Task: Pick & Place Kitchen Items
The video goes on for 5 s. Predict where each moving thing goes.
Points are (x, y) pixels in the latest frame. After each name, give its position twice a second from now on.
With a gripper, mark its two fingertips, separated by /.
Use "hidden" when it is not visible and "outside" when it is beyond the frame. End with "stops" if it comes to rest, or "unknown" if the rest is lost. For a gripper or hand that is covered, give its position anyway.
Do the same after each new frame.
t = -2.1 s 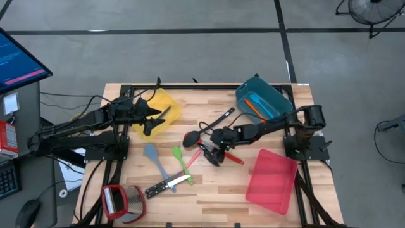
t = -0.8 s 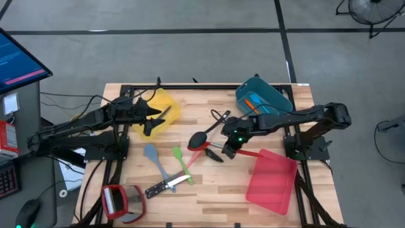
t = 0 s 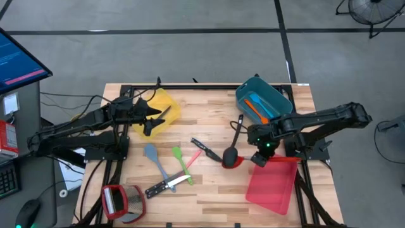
red serving spoon: (258, 161) (269, 170) (281, 172) (290, 173) (291, 174) (288, 176) (285, 178) (282, 179) (281, 179) stops
black serving spoon: (233, 143) (240, 158) (245, 160) (236, 161) (230, 161) stops
pink plastic bin: (271, 181) (271, 181) (272, 181) (272, 181) (272, 181) (272, 181) (272, 181) (271, 180) (271, 179) (268, 173) (268, 173)
robot's right gripper: (258, 165)/(259, 164) (270, 176)/(271, 175) (282, 179)/(283, 178) (295, 178)/(296, 178) (291, 180)/(292, 179) (291, 183)/(292, 182) (287, 184)/(287, 183) (284, 185)/(285, 184) stops

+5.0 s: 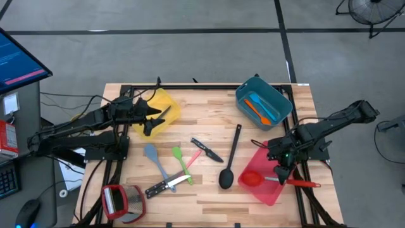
black serving spoon: (230, 161) (230, 161) (230, 161) (230, 161) (230, 161) (230, 161) (228, 160) (237, 158) (232, 154) (237, 150) (266, 156)
pink plastic bin: (268, 173) (268, 173) (268, 173) (268, 173) (268, 173) (268, 173) (268, 173) (271, 179) (276, 184) stops
robot's right gripper: (281, 185)/(285, 181) (277, 180)/(280, 177) (237, 149)/(241, 147) (234, 147)/(240, 146) (229, 146)/(237, 145) (230, 142)/(238, 142) (227, 145)/(235, 145) (227, 146)/(229, 146) (221, 144)/(221, 144) (230, 133)/(230, 133) (255, 142)/(255, 142)

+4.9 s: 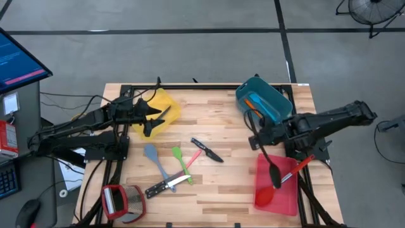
black serving spoon: (265, 153) (270, 168) (271, 175) (270, 177) (270, 179) (271, 181) stops
robot's right gripper: (254, 139)/(254, 139) (256, 156)/(256, 156) (258, 164)/(259, 164) (256, 164)/(257, 164) (255, 166)/(257, 163) (258, 162)/(264, 158) (243, 136)/(248, 130) (217, 145)/(223, 135) (212, 156)/(217, 147) (211, 160)/(216, 151) (210, 160)/(214, 151)

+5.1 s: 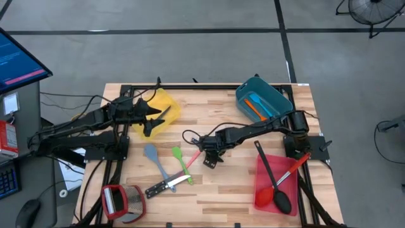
small black knife: (208, 150) (208, 150) (207, 150) (207, 147) (204, 143) (200, 136) (194, 121) (189, 115) (185, 110) stops
robot's left gripper: (162, 112)/(165, 120) (162, 112)/(165, 120) (162, 112)/(165, 120) (161, 112)/(165, 120) (161, 111)/(165, 120) (162, 111)/(165, 120) (167, 110)/(167, 118) (173, 105)/(172, 113) (182, 104)/(180, 112) (185, 100)/(183, 108) (184, 100)/(183, 105)
robot's right gripper: (209, 159)/(214, 150) (211, 159)/(216, 150) (214, 159)/(219, 150) (215, 154)/(217, 150) (211, 150)/(214, 147) (208, 146)/(211, 142) (200, 131)/(203, 127) (192, 124)/(195, 120) stops

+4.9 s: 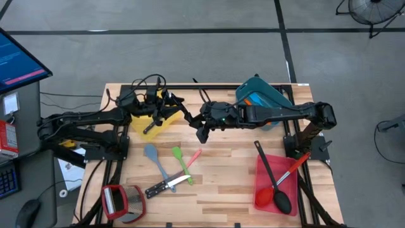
small black knife: (184, 110) (184, 110) (184, 110) (183, 112) (180, 117) (158, 109) (153, 112) (150, 117) (152, 119) (155, 119) (155, 117)
robot's left gripper: (184, 99)/(183, 106) (184, 102)/(183, 104) (184, 102)/(183, 104) (184, 105)/(183, 107) (181, 108)/(182, 110) (162, 101)/(164, 102) (153, 102)/(155, 104) (155, 108)/(157, 110) (157, 108)/(159, 109) (159, 104)/(164, 109) (168, 114)/(169, 123)
robot's right gripper: (190, 124)/(192, 119) (190, 124)/(193, 119) (189, 125)/(194, 118) (198, 127)/(202, 117) (211, 125)/(216, 115) (209, 128)/(214, 118) (209, 130)/(214, 119) stops

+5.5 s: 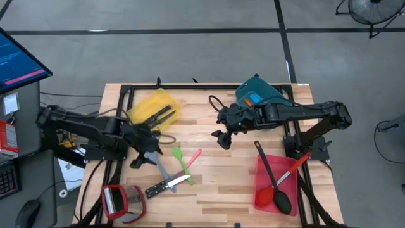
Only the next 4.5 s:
robot's left gripper: (162, 155)/(157, 165) (158, 170)/(157, 178) (157, 172)/(157, 180) (177, 165)/(175, 173) (178, 167)/(176, 175) (174, 169)/(172, 176) (176, 169)/(174, 177) (176, 175)/(174, 182) (176, 177)/(175, 180) (176, 179)/(176, 179)

